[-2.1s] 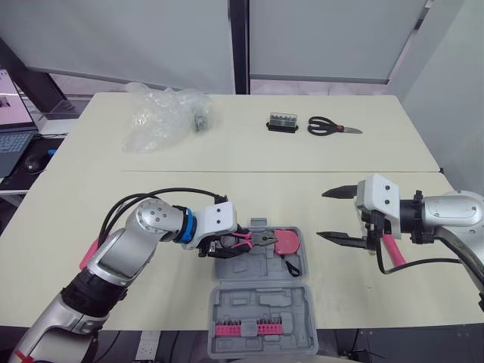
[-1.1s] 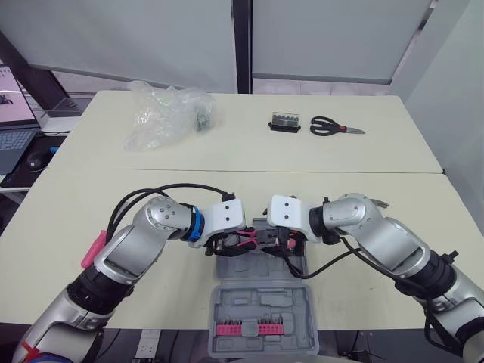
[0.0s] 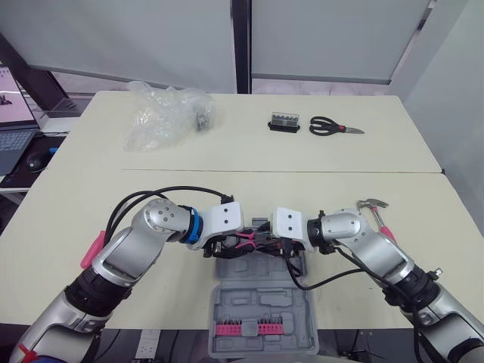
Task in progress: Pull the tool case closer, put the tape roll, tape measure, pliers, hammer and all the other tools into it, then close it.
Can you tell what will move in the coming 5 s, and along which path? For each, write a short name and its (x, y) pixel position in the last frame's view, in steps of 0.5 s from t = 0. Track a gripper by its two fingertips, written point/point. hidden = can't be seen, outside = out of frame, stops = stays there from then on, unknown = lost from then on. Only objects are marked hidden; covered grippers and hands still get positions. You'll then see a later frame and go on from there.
pink and black pliers: (249, 240) (251, 238) (252, 241) (253, 249) (254, 257) (252, 262) stops
left gripper: (253, 231)/(253, 250) (249, 226)/(251, 255) (235, 228)/(236, 266) (216, 239)/(214, 279) (197, 249)/(192, 293) (198, 246)/(195, 290) (199, 244)/(196, 288) (201, 244)/(199, 287) (200, 247)/(200, 290) (192, 260)/(194, 281) (200, 266)/(202, 278)
right gripper: (256, 229)/(256, 249) (259, 230)/(260, 245) (262, 234)/(263, 247) (265, 243)/(264, 254) (268, 252)/(266, 260) (266, 257)/(264, 265) (260, 234)/(262, 266) (249, 249)/(250, 253) (250, 252)/(251, 256) (307, 246)/(307, 249) (313, 254)/(312, 257)

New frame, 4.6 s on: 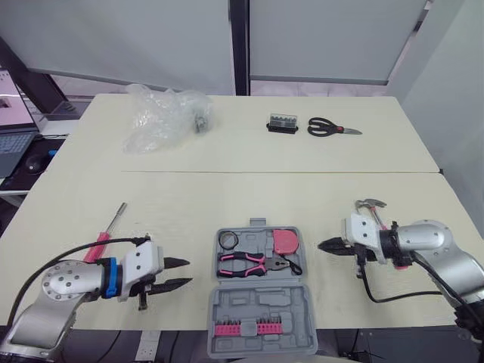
pink and black pliers: (252, 264) (253, 262) (254, 260) (252, 251) (249, 238) (248, 233) stops
grey tool case: (262, 291) (261, 289) (261, 286) (258, 277) (253, 261) (252, 257) stops
black tape roll: (228, 240) (230, 238) (231, 236) (231, 227) (229, 215) (228, 212) stops
pink tape measure: (286, 243) (287, 242) (288, 240) (286, 233) (281, 221) (280, 218) stops
left gripper: (190, 262)/(193, 279) (202, 266)/(204, 278) (215, 271)/(216, 276) (221, 265)/(221, 267) (218, 250)/(218, 253) (218, 245)/(217, 247) (199, 240)/(200, 243) (153, 228)/(156, 233) (42, 277)/(76, 287) (95, 257)/(122, 277) (148, 237)/(167, 267)
right gripper: (318, 244)/(318, 247) (311, 256)/(311, 259) (304, 268)/(304, 271) (297, 268)/(296, 270) (290, 254)/(290, 256) (289, 249)/(289, 251) (304, 239)/(303, 242) (341, 218)/(340, 221) (424, 236)/(408, 257) (404, 232)/(385, 252) (384, 229)/(363, 247)

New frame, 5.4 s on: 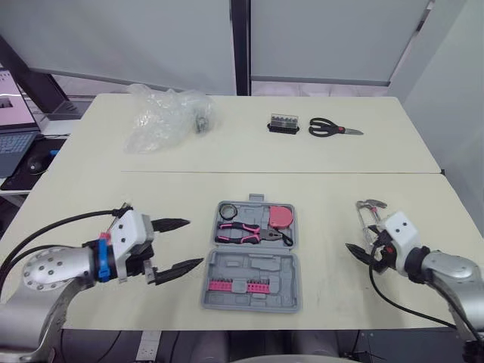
clear tester screwdriver: (367, 231) (367, 231) (366, 232) (353, 241) (328, 250) (317, 250) (313, 249) (313, 249) (313, 249) (313, 249) (320, 250)
left gripper: (191, 222)/(204, 259) (236, 224)/(238, 274) (239, 218)/(242, 268) (235, 225)/(237, 275) (231, 237)/(232, 288) (230, 240)/(230, 290) (230, 240)/(229, 290) (228, 238)/(229, 286) (237, 242)/(238, 291) (240, 244)/(241, 293) (242, 244)/(244, 292)
right gripper: (368, 226)/(346, 244) (363, 226)/(343, 233) (363, 227)/(350, 231) (351, 235)/(346, 237) (328, 246)/(323, 247) (326, 243)/(317, 244) (340, 233)/(321, 233) (331, 245)/(314, 227) (321, 252)/(305, 246) (317, 250)/(306, 247) (322, 249)/(317, 247)

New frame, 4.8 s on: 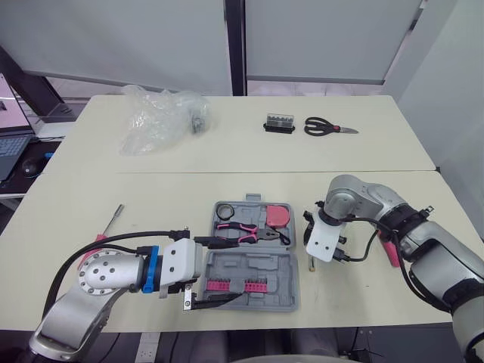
clear tester screwdriver: (313, 249) (330, 251) (341, 256) (336, 253) (331, 249) (330, 248) (331, 249) (309, 239) (275, 246) (240, 258) (242, 257)
left gripper: (240, 245)/(243, 293) (244, 241)/(246, 290) (250, 238)/(253, 284) (248, 235)/(252, 282) (246, 233)/(251, 279) (237, 230)/(243, 276) (235, 230)/(240, 275) (195, 238)/(202, 280) (181, 243)/(187, 285) (177, 247)/(181, 290) (181, 246)/(186, 288)
right gripper: (314, 248)/(309, 247) (335, 250)/(330, 247) (341, 253)/(340, 259) (341, 244)/(333, 254) (340, 235)/(326, 248) (338, 238)/(322, 250) (332, 243)/(326, 248) (309, 234)/(307, 241) (275, 242)/(274, 249) (240, 256)/(238, 261) (239, 255)/(237, 262)

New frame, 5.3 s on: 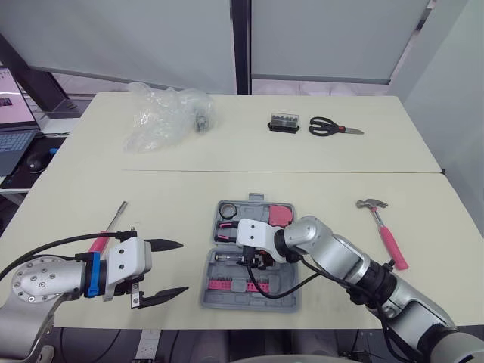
left gripper: (184, 246)/(189, 287) (185, 247)/(191, 288) (187, 248)/(193, 289) (189, 249)/(195, 290) (103, 242)/(129, 266) (57, 256)/(90, 270) (47, 271)/(80, 282) (83, 262)/(111, 280) (145, 241)/(164, 272) (206, 220)/(217, 265) (230, 211)/(237, 260)
right gripper: (238, 254)/(237, 263) (236, 253)/(235, 256) (239, 254)/(239, 257) (243, 255)/(243, 258) (320, 214)/(319, 217) (399, 222)/(389, 236) (434, 238)/(415, 260) (424, 233)/(406, 252) (405, 224)/(388, 238) (385, 216)/(371, 223) (373, 215)/(365, 218)

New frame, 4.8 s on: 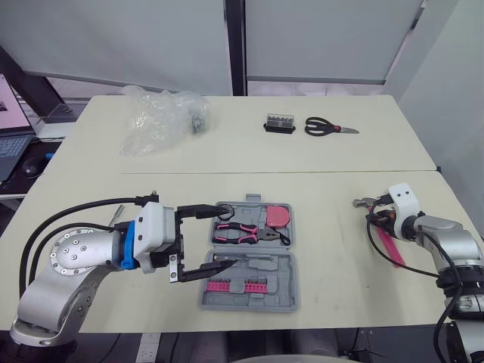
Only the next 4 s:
pink-handled hammer: (384, 233) (377, 234) (330, 244) (326, 247) (327, 247) (327, 247) (329, 247) (334, 245) (339, 243)
left gripper: (231, 211)/(238, 260) (228, 211)/(236, 259) (230, 225)/(234, 273) (230, 226)/(234, 275) (230, 225)/(235, 274) (234, 226)/(239, 274) stops
right gripper: (375, 213)/(366, 217) (370, 217)/(364, 219) (327, 231)/(320, 234) (333, 228)/(317, 231) (346, 212)/(329, 217) (338, 226)/(320, 226) (335, 233)/(320, 231) (342, 233)/(331, 230) (348, 232)/(342, 229)

